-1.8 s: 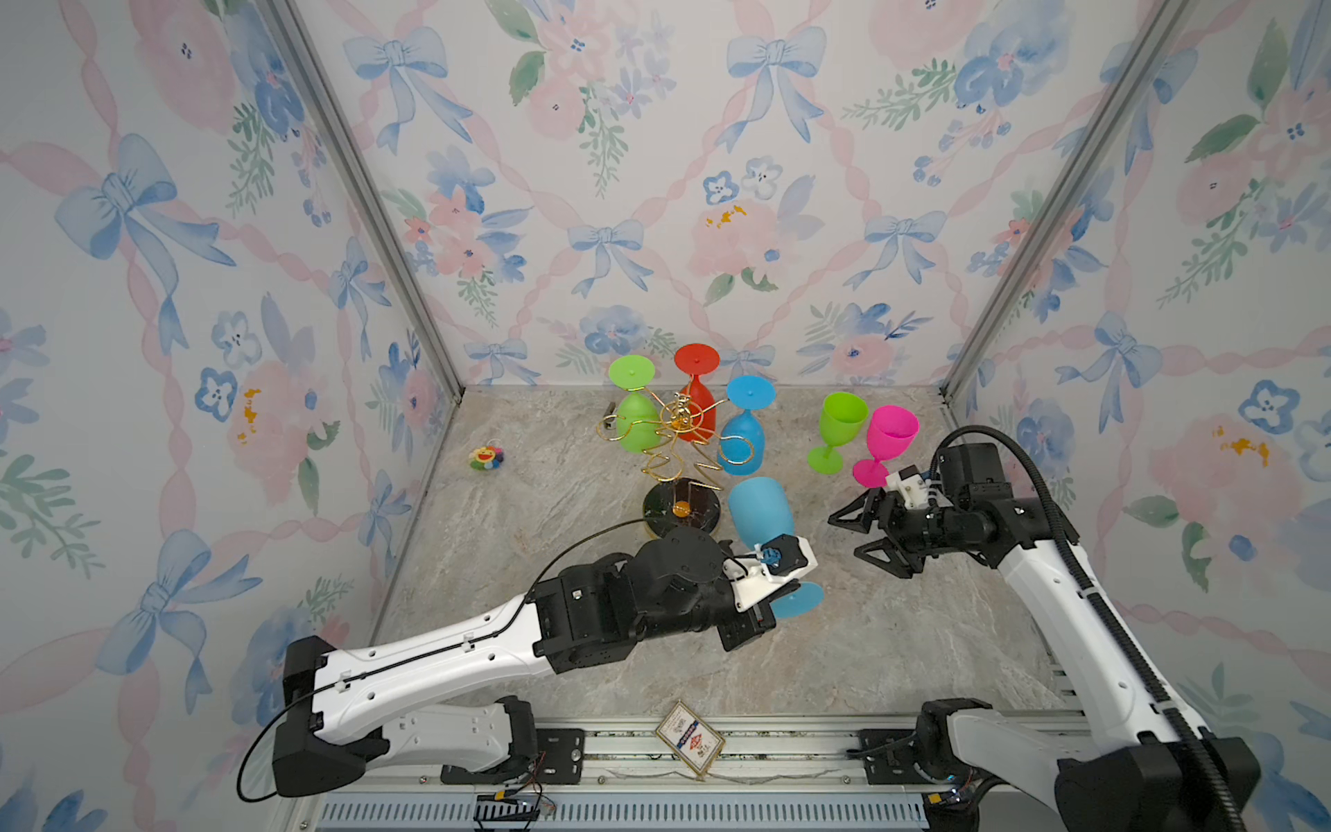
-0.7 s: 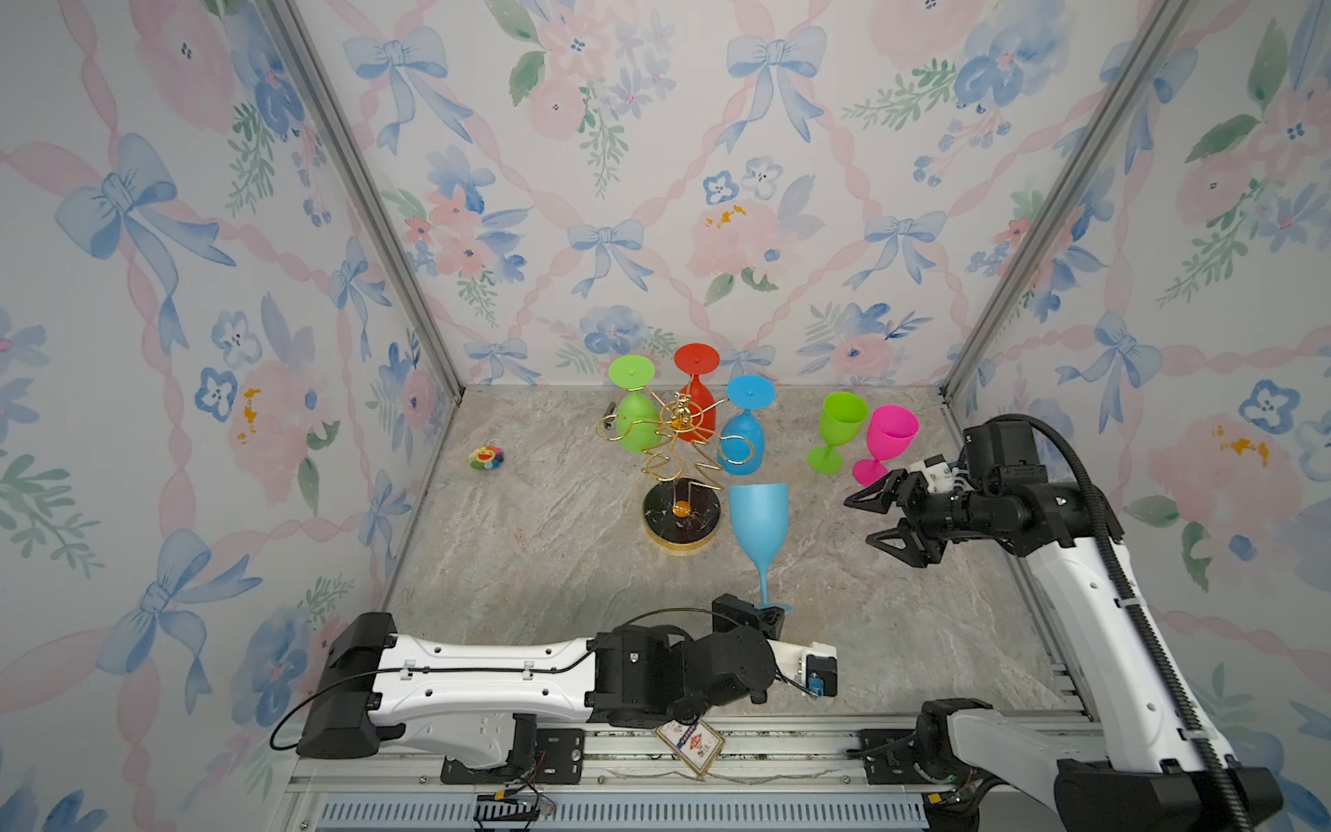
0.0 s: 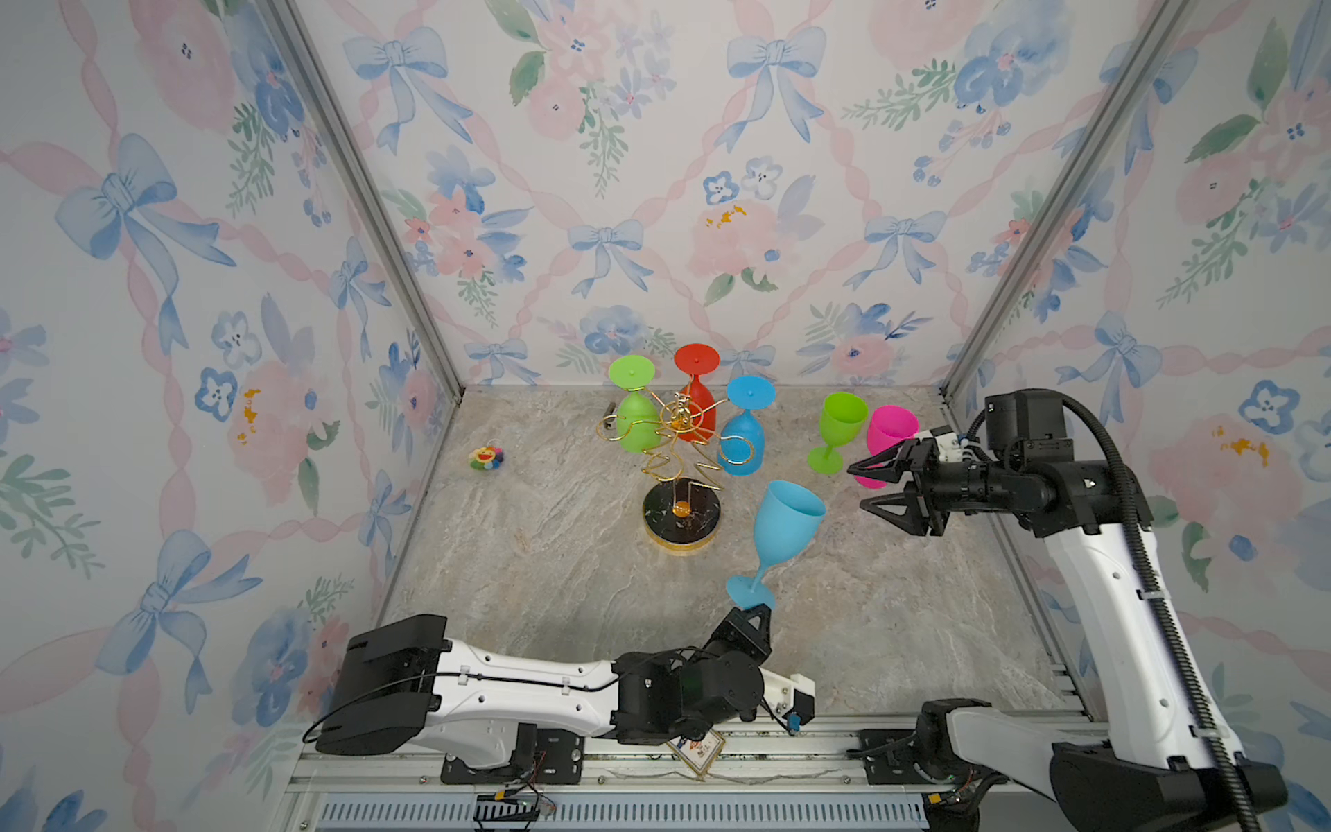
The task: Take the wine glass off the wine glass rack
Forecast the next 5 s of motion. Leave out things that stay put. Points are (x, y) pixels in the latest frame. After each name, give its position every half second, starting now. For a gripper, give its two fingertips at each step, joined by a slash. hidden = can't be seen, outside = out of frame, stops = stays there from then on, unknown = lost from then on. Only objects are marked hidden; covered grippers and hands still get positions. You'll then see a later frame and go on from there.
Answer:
light blue wine glass: (780, 535) (799, 535) (791, 541) (785, 546) (788, 550) (788, 554) (792, 549) (826, 533) (886, 509) (917, 505) (947, 502)
robot's left gripper: (767, 607)/(766, 609) (776, 608)/(775, 609) (769, 614)/(767, 615) (759, 615)/(757, 616) (759, 615)/(758, 616) (752, 614)/(751, 615) (750, 616)/(743, 619) (753, 595)/(740, 610) (731, 538)/(753, 581) (688, 513)/(740, 556) (683, 501)/(741, 544)
robot's right gripper: (850, 470)/(861, 503) (832, 500)/(844, 526) (832, 511)/(846, 533) (826, 523)/(841, 544) (823, 544)/(833, 556) (828, 554)/(831, 557) (828, 558)/(828, 559) (859, 533)/(859, 534) (925, 511)/(927, 511) (990, 518)/(991, 519) (985, 518)/(986, 519)

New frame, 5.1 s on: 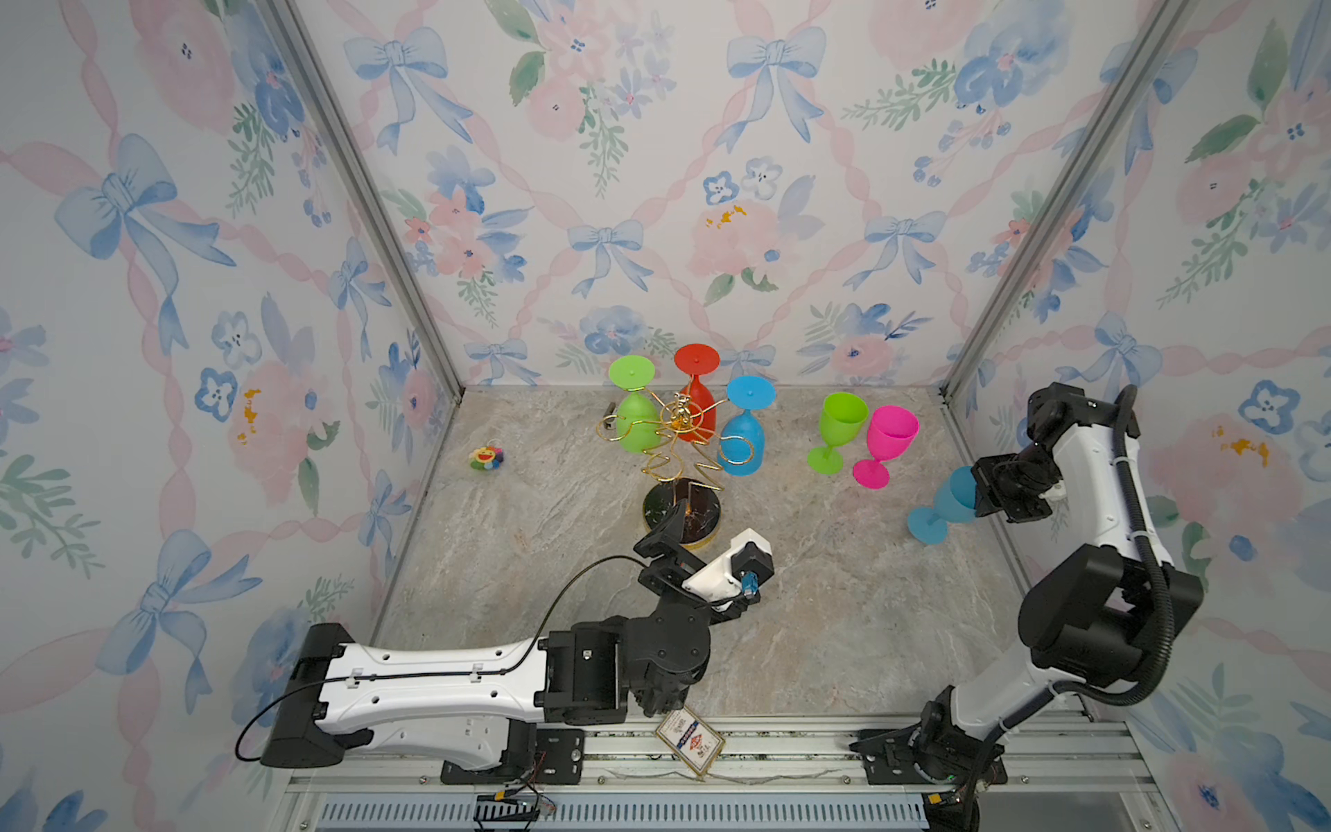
light blue wine glass: (952, 501) (961, 468) (946, 463) (932, 468) stops
robot's left gripper: (685, 502)/(742, 545) (674, 498)/(734, 540) (653, 483)/(723, 520) (649, 481)/(719, 517) (647, 479)/(718, 515) (644, 478)/(715, 513) (628, 468)/(698, 498) (602, 436)/(672, 456) (562, 389)/(618, 384) (566, 375)/(591, 360) (589, 388)/(607, 373)
robot's right gripper: (978, 512)/(978, 513) (983, 479)/(983, 480) (965, 471)/(965, 472) (952, 474)/(953, 475) (952, 477)/(954, 480) (947, 462)/(968, 493) (963, 445)/(995, 493) (923, 416)/(971, 452) (828, 438)/(871, 454) (811, 458)/(851, 470) (814, 456)/(851, 467)

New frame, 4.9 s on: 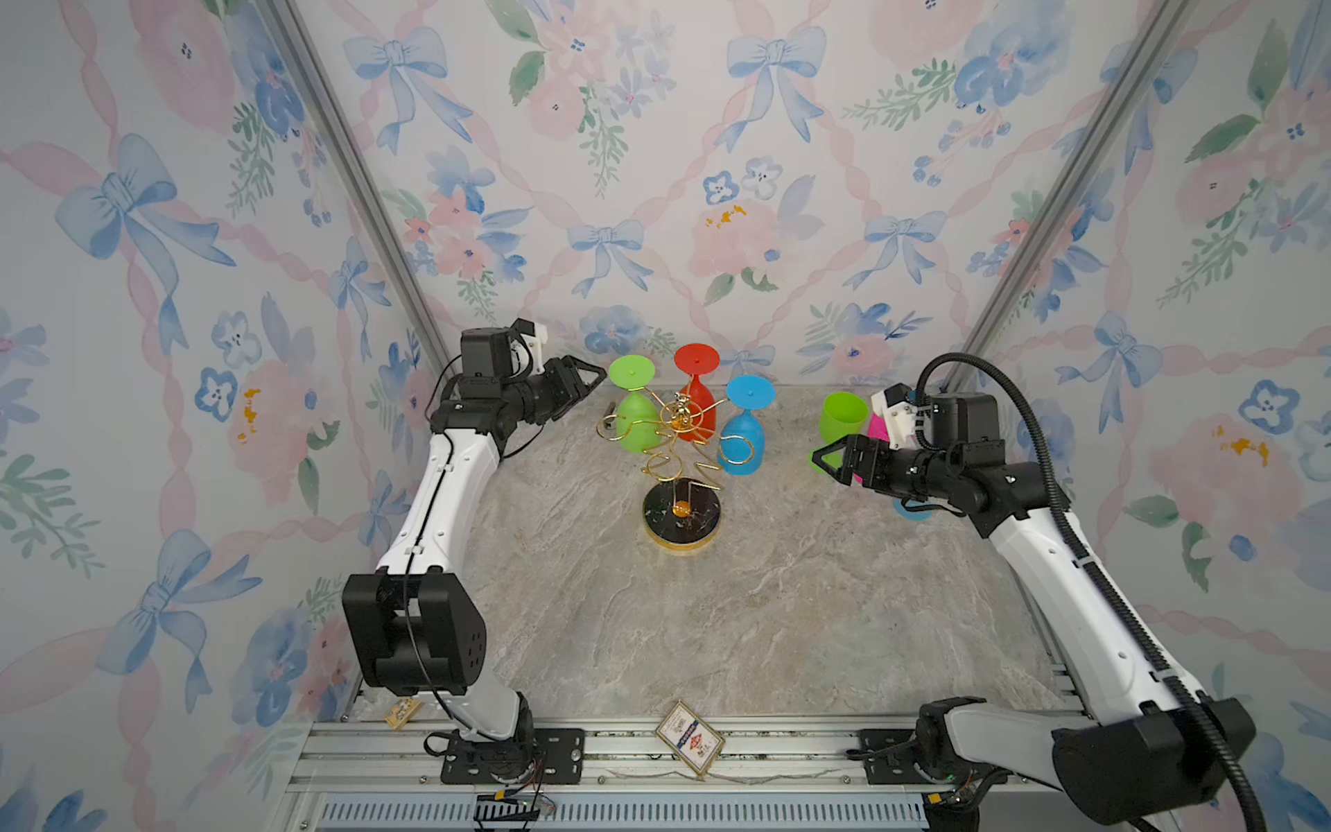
green wine glass: (634, 408) (634, 408) (634, 408) (633, 404) (634, 403) (637, 402) (639, 403) (646, 407) (654, 404) (656, 391) (637, 374)
robot's left gripper: (587, 389)/(605, 373) (606, 379)/(618, 367) (616, 379)/(623, 371) (616, 376)/(619, 372) (618, 368)/(619, 366) (627, 371)/(628, 369) (630, 374)/(631, 372) (631, 380)/(632, 378) (645, 371)/(646, 370) (645, 359)/(646, 358) (623, 349)/(624, 347)
robot's right gripper: (814, 457)/(852, 468) (811, 463)/(847, 476) (809, 471)/(845, 485) (807, 471)/(842, 486) (805, 473)/(838, 489) stops

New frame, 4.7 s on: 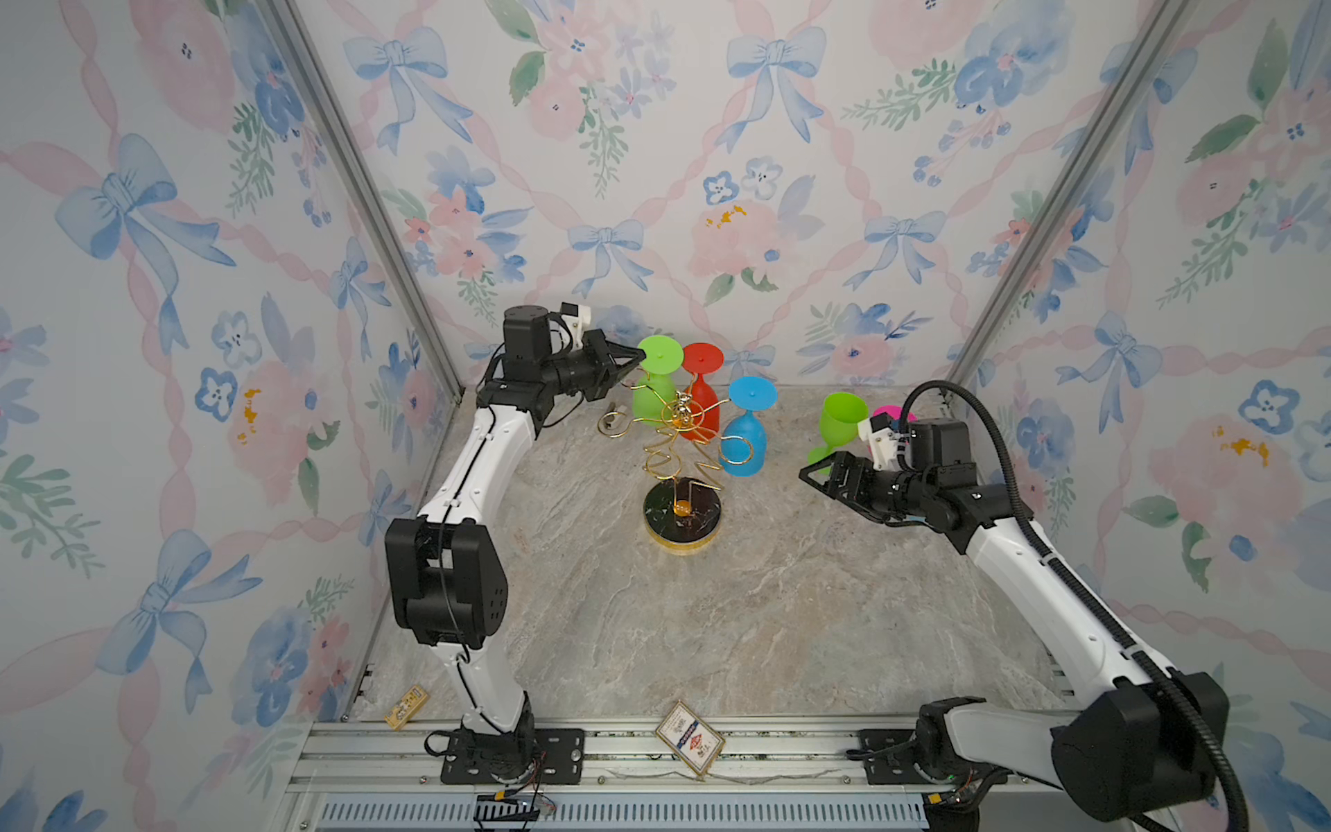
green wine glass: (655, 385) (627, 364) (599, 333) (606, 324) (682, 359) (758, 395) (787, 472) (779, 498) (783, 520) (788, 543) (790, 550)
robot's left gripper: (642, 356)/(643, 354) (612, 342)/(613, 340) (577, 327)/(578, 326) (566, 293)/(568, 292) (661, 358)/(663, 361) (756, 474)/(758, 477) (796, 563)/(797, 566) (774, 579)/(775, 582) (769, 604)/(768, 606) (756, 615)/(755, 617) (760, 610)/(759, 611)
robot's right gripper: (801, 474)/(832, 493) (801, 474)/(833, 493) (803, 476)/(835, 494) (806, 478)/(838, 495) (828, 474)/(867, 489) (851, 495)/(896, 516) (880, 499)/(929, 526) (877, 496)/(920, 538) (879, 478)/(913, 523) (845, 503)/(872, 535) (825, 520)/(846, 541)

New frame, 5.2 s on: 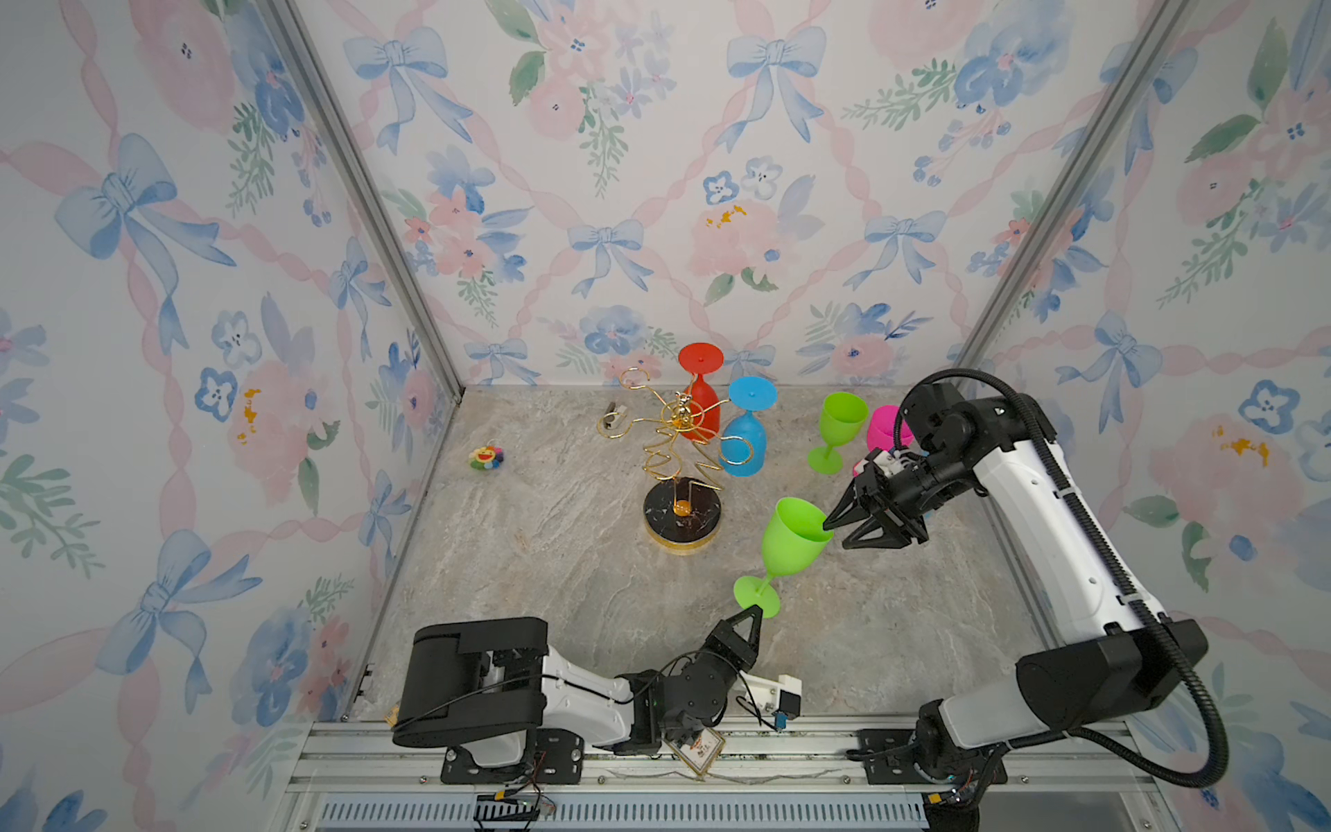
green wine glass: (790, 547) (792, 549) (796, 555) (795, 552) (809, 553) (839, 524) (859, 489) (836, 471) (822, 462) stops
robot's left gripper: (760, 609)/(759, 610) (761, 610)/(760, 611) (761, 613)/(760, 614) (763, 609)/(759, 613) (765, 604)/(759, 609) (758, 564)/(760, 591) (737, 516)/(779, 563) (709, 504)/(771, 555) (677, 485)/(749, 529) (678, 492)/(748, 537) (662, 488)/(732, 532)
robot's right gripper: (825, 528)/(844, 545) (826, 542)/(839, 553) (831, 551)/(836, 556) (835, 555)/(836, 556) (851, 556)/(852, 557) (888, 532)/(889, 532) (890, 495)/(891, 496) (867, 470)/(868, 471) (848, 462)/(848, 463) stops

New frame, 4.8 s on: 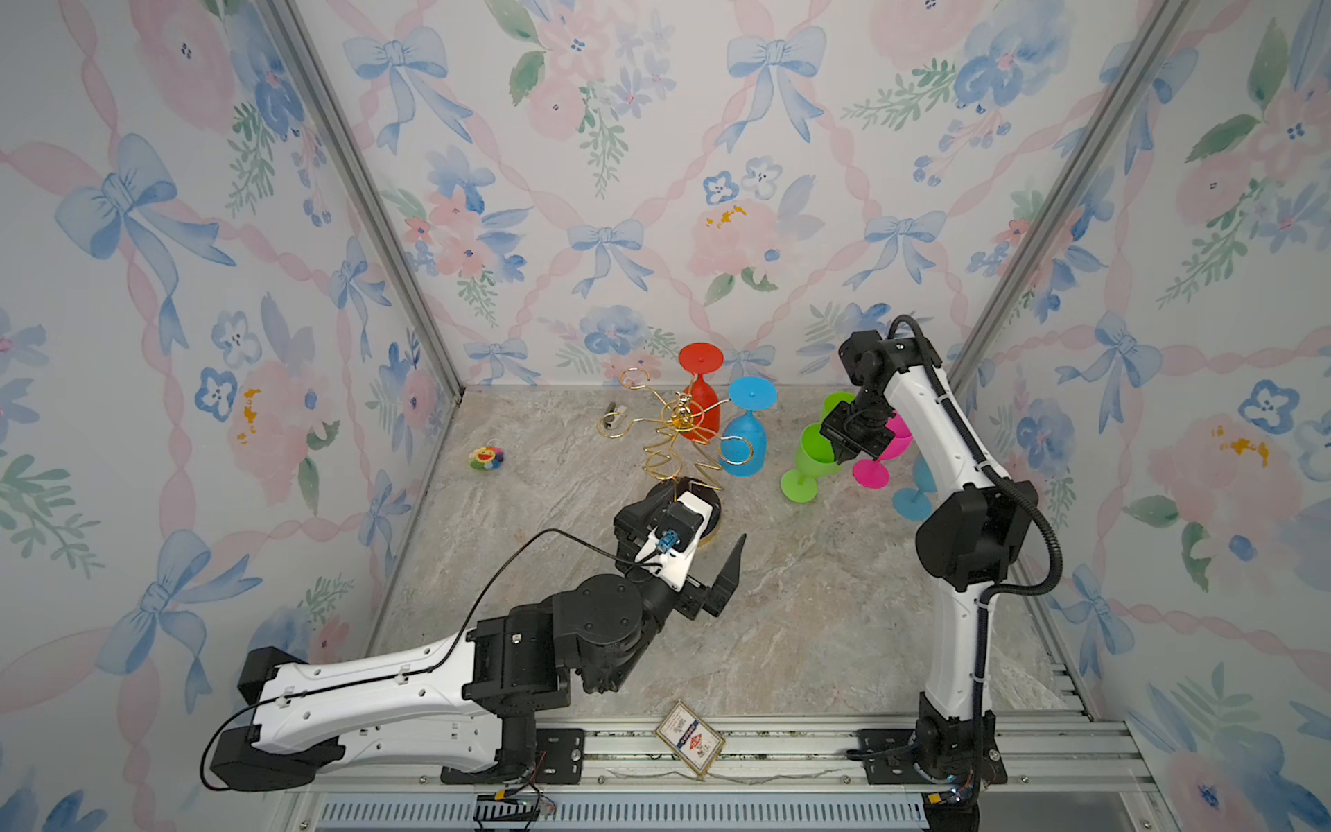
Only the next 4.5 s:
robot's left gripper: (672, 491)/(742, 536) (646, 484)/(717, 525) (644, 484)/(715, 525) (630, 470)/(698, 503) (607, 456)/(674, 478) (595, 447)/(657, 461) (584, 444)/(642, 452) stops
robot's right gripper: (840, 460)/(841, 461) (838, 461)/(841, 463) (837, 459)/(844, 464) (836, 428)/(872, 450) (808, 409)/(839, 432) (791, 382)/(799, 397) (777, 379)/(781, 388) (770, 388)/(773, 395) stops

